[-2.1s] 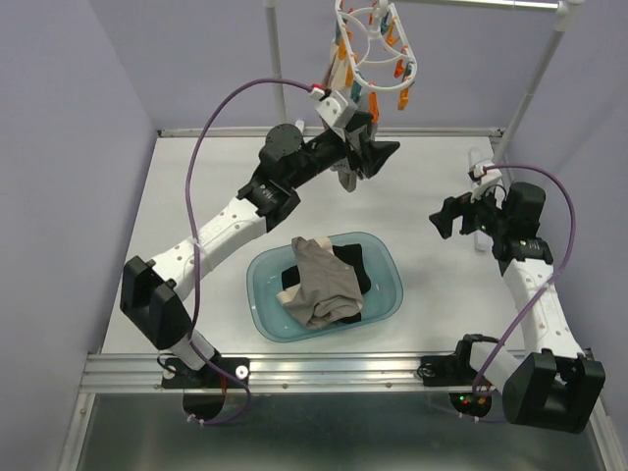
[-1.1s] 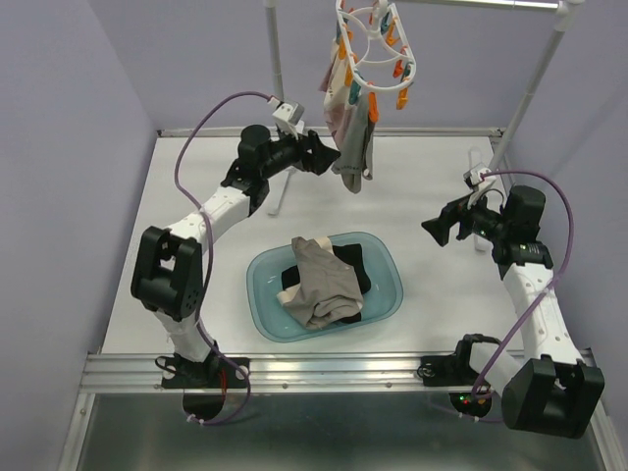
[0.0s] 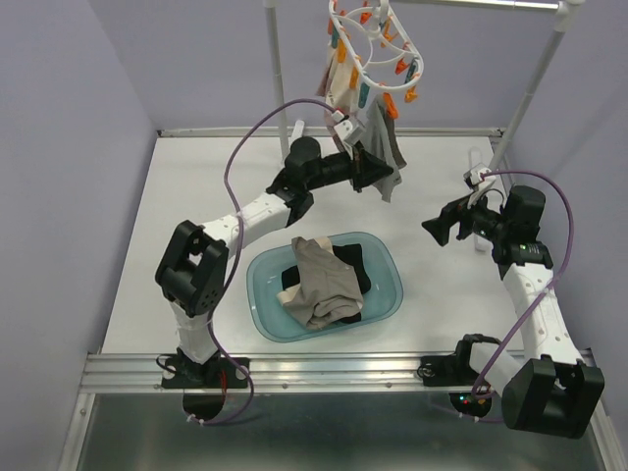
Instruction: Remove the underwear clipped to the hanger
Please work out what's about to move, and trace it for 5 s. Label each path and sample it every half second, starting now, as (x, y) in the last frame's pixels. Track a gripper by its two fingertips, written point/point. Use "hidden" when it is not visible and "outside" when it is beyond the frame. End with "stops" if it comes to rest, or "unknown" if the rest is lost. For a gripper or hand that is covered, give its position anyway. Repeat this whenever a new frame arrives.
grey underwear: (383, 150) (391, 148) (379, 144) (369, 145) (364, 139) (349, 128) (322, 116) (319, 115) (331, 119) stops
pink underwear with cream waistband: (339, 98) (337, 98) (338, 97) (340, 98) (343, 100) (346, 109) (346, 122) (345, 115) (347, 114) (346, 112) (344, 109)
robot's left gripper: (392, 168)/(392, 168) (410, 159)/(410, 159) (382, 136)/(393, 147) (358, 115)/(374, 126) (365, 117)/(365, 117) (345, 79)/(345, 79) (323, 66)/(323, 66) (323, 73)/(323, 73) (331, 79)/(331, 79) (335, 81)/(335, 81) (337, 83)/(337, 83)
robot's right gripper: (422, 222)/(447, 204) (422, 222)/(447, 204) (422, 222)/(447, 204) (422, 222)/(447, 204) (422, 222)/(447, 204) (422, 222)/(447, 204) (422, 222)/(447, 204) (418, 201)/(437, 178) (371, 120)/(393, 76) (362, 104)/(382, 62) (373, 69)/(381, 55)

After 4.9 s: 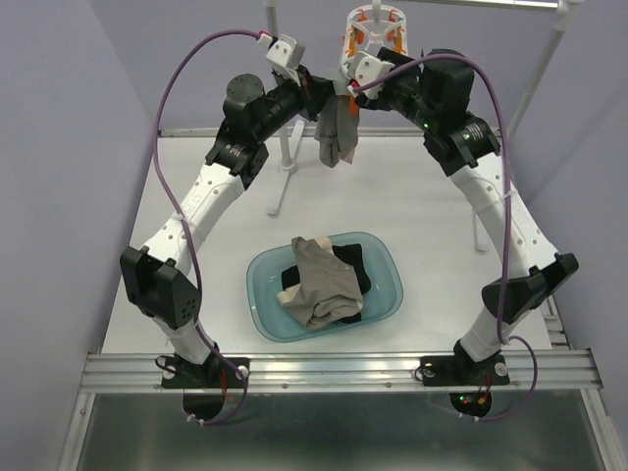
grey underwear: (337, 124) (323, 109) (327, 107) (333, 95) (336, 84) (318, 110) (306, 148) (318, 213) (339, 252) (350, 268) (354, 270)
pink underwear with cream waistband: (346, 112) (337, 100) (346, 107) (344, 104) (346, 102) (350, 105) (365, 111) (370, 122) (357, 117) (363, 123) (364, 117)
white oval hanger with coloured clips: (375, 50) (371, 44) (375, 44) (378, 45) (378, 45) (389, 48) stops
robot's left gripper: (337, 83)/(337, 83) (320, 76)/(320, 76) (311, 72)/(311, 72) (327, 66)/(327, 66) (323, 44)/(323, 44) (315, 73)/(315, 73) (303, 106)/(303, 106) (321, 187)/(321, 187) (347, 236)/(347, 236) (354, 250)/(358, 257) (325, 207)/(350, 233)
robot's right gripper: (369, 76)/(383, 52) (375, 75)/(380, 66) (385, 75)/(390, 66) (385, 81)/(390, 72) (383, 81)/(388, 73) (380, 92)/(392, 69) (385, 111)/(410, 70) (404, 133)/(437, 96) (421, 220)/(451, 196) (412, 244)/(439, 224) (413, 241)/(441, 221)

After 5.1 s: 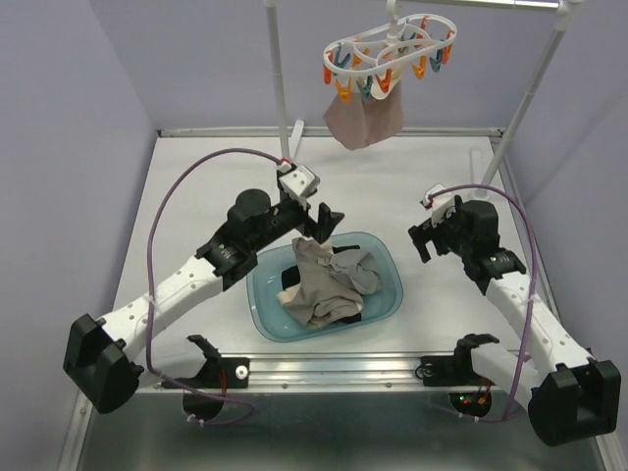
pink underwear with cream waistband: (364, 115) (367, 120) (361, 118) (369, 118) (373, 116) (365, 129) (372, 137) (387, 142) (385, 122) (372, 117) (361, 113)
robot's left gripper: (317, 189)/(343, 213) (313, 133)/(336, 151) (322, 122)/(338, 135) (342, 104)/(353, 114) (352, 106)/(352, 106) (352, 121)/(352, 121) (399, 147)/(399, 147) (431, 133)/(431, 133) (429, 127)/(429, 127) (423, 122)/(430, 131) (408, 109)/(424, 127)

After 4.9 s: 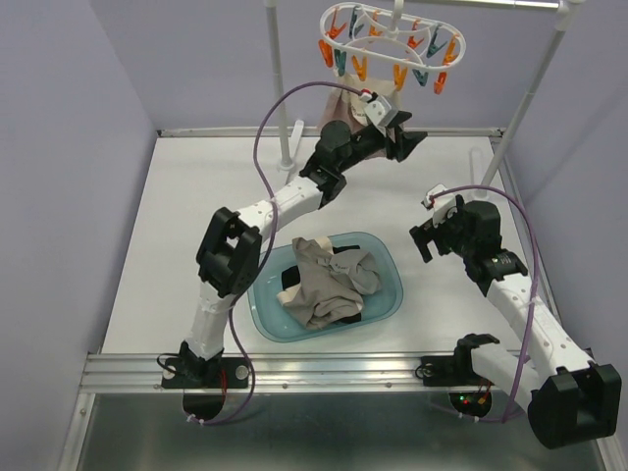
pink underwear with cream waistband: (359, 111) (369, 129) (373, 119) (364, 123) (366, 126) (372, 123) (345, 120) (345, 128) (361, 132) (366, 129) (366, 118)
white oval hanger with coloured clips: (392, 43) (399, 48) (402, 47) (397, 47) (396, 47) (400, 47) (403, 46) (400, 45) (417, 52) (426, 52) (429, 53)
robot's left gripper: (412, 115)/(427, 133) (377, 72)/(395, 87) (373, 72)/(387, 87) (380, 77)/(391, 93) (389, 69)/(401, 86) (401, 69)/(412, 80) (402, 65)/(409, 71) (402, 68)/(408, 73) (423, 71)/(430, 78) (425, 86)/(440, 101) (423, 83)/(439, 99)
robot's right gripper: (414, 240)/(442, 219) (414, 240)/(442, 219) (414, 240)/(442, 219) (414, 241)/(442, 220) (414, 241)/(442, 220) (414, 241)/(442, 220) (414, 241)/(442, 220) (414, 241)/(442, 220) (414, 241)/(442, 220) (414, 241)/(442, 220) (402, 223)/(424, 199)

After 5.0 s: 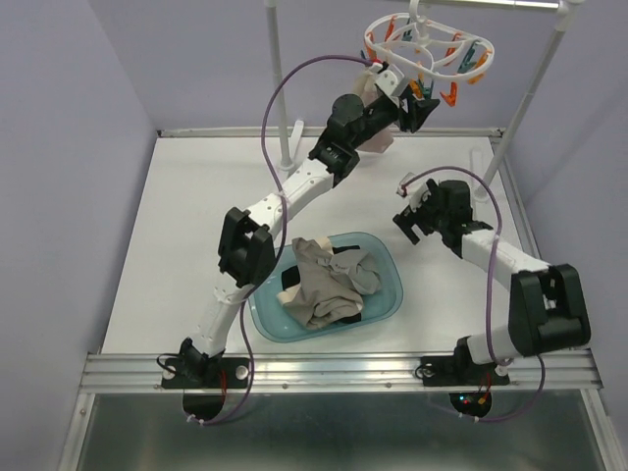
pink underwear with cream waistband: (366, 118) (363, 124) (359, 121) (363, 118) (364, 116) (368, 118) (375, 124) (378, 134) (380, 143) stops
robot's left gripper: (423, 84)/(439, 100) (422, 79)/(438, 95) (421, 73)/(438, 89) (420, 72)/(437, 88) (421, 71)/(438, 85) (421, 72)/(438, 87) (400, 96)/(426, 115) (371, 108)/(398, 132) (313, 103)/(340, 121) (334, 83)/(356, 95) (351, 76)/(371, 86)
robot's right gripper: (403, 225)/(425, 201) (378, 167)/(399, 143) (364, 148)/(370, 140) (355, 158)/(370, 134) (365, 126)/(373, 122) (364, 127)/(364, 127) (400, 125)/(400, 125) (399, 146)/(399, 146) (400, 162)/(400, 162) stops

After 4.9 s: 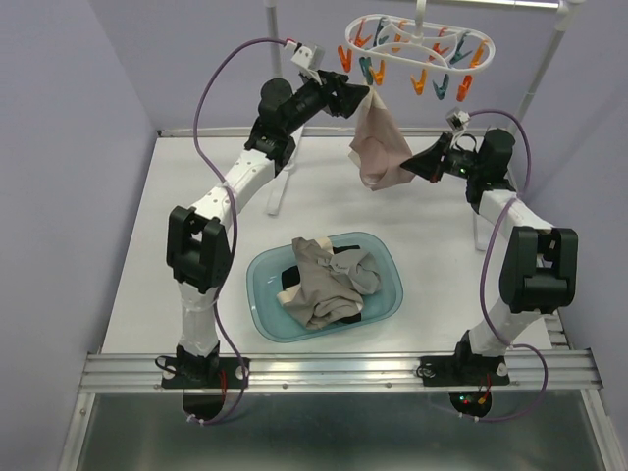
pink underwear with cream waistband: (380, 146) (381, 148) (381, 148) (395, 180) (399, 193) (398, 200) (396, 221) (395, 234) stops
robot's left gripper: (349, 77)/(369, 87) (356, 73)/(374, 81) (364, 62)/(379, 68) (369, 60)/(376, 62) (361, 66)/(380, 71) (337, 61)/(366, 72) (305, 104)/(337, 117) (323, 162)/(348, 180) (357, 201)/(384, 212) (376, 203)/(406, 209) (385, 226)/(407, 229)
robot's right gripper: (401, 163)/(401, 163) (401, 165)/(401, 165) (401, 166)/(401, 166) (400, 169)/(400, 169) (400, 169)/(400, 169) (401, 179)/(401, 178) (402, 207)/(413, 198) (429, 199)/(461, 191) (450, 211)/(484, 210) stops

